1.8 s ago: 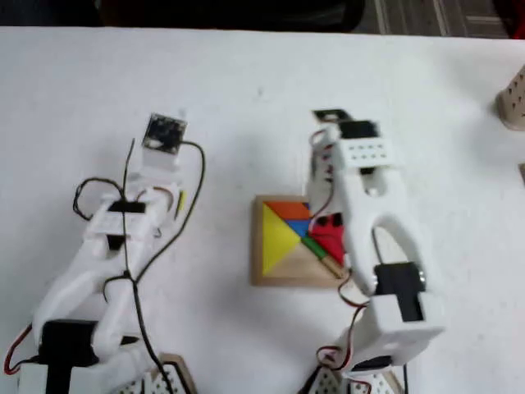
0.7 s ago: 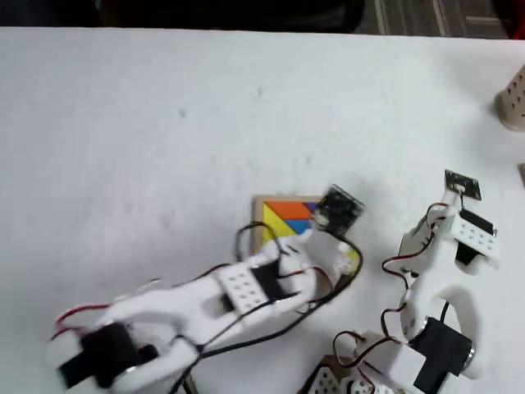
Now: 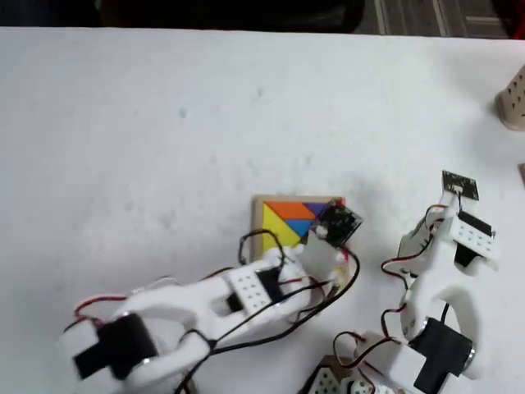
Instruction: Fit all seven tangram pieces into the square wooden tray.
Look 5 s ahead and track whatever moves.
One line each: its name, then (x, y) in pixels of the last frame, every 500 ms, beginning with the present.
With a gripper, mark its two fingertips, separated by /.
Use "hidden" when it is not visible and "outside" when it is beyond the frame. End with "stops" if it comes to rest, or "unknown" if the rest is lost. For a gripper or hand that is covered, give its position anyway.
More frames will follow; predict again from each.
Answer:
large red triangle: (330, 229) hidden (330, 229) (331, 228) (331, 228) hidden hidden hidden (312, 241) (305, 247) (298, 252)
left gripper: (313, 265)/(305, 254) (330, 256)/(322, 245) (322, 263)/(314, 252) (310, 268)/(302, 258) (318, 264)/(310, 253) (331, 238)/(322, 228) (330, 239)/(320, 230) (326, 252)/(317, 242) (321, 263)/(313, 253) (309, 267)/(301, 256) (298, 270)/(289, 260)

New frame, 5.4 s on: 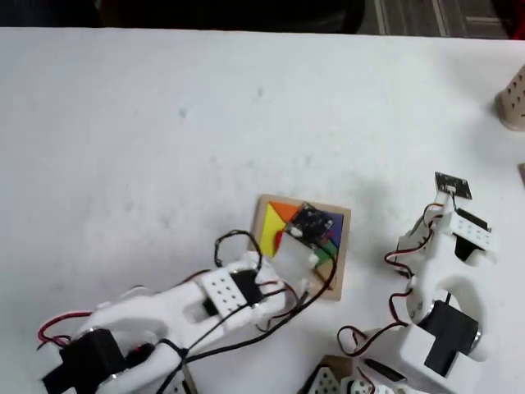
large red triangle: (293, 257) (300, 256) hidden hidden hidden hidden (296, 269) (295, 269) (294, 268) (292, 262) (294, 262)
left gripper: (289, 273)/(280, 263) (293, 269)/(284, 259) (306, 254)/(297, 245) (310, 256)/(301, 247) (307, 262)/(298, 252) (288, 261)/(278, 250) (263, 263)/(253, 253) (266, 279)/(256, 269) stops
right gripper: (400, 271)/(411, 276) (400, 271)/(411, 276) (400, 271)/(411, 276) (400, 271)/(411, 276) (400, 271)/(411, 276) (385, 262)/(397, 266) (352, 252)/(366, 253) (303, 254)/(316, 250) (306, 257)/(319, 253) (318, 244)/(331, 243) (315, 251)/(329, 248)

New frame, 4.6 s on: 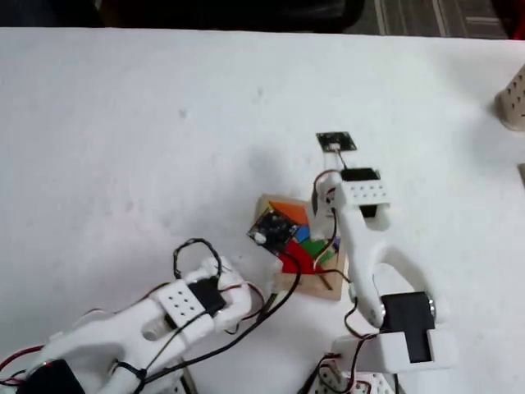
left gripper: (262, 278)/(253, 268) (263, 280)/(254, 269) (257, 269)/(247, 259) (251, 259)/(241, 250) (245, 249)/(234, 240) (267, 259)/(257, 249) (266, 258)/(256, 249) (213, 247)/(201, 240) (160, 253)/(146, 249) (149, 265)/(135, 261) (148, 266)/(134, 262)
right gripper: (321, 241)/(334, 240) (313, 254)/(327, 250) (321, 253)/(335, 251) (329, 252)/(342, 251) (336, 251)/(349, 251) (337, 252)/(350, 252) (342, 252)/(355, 253) (341, 260)/(354, 260) (323, 278)/(336, 273) (313, 290)/(325, 284) (313, 291)/(325, 286)

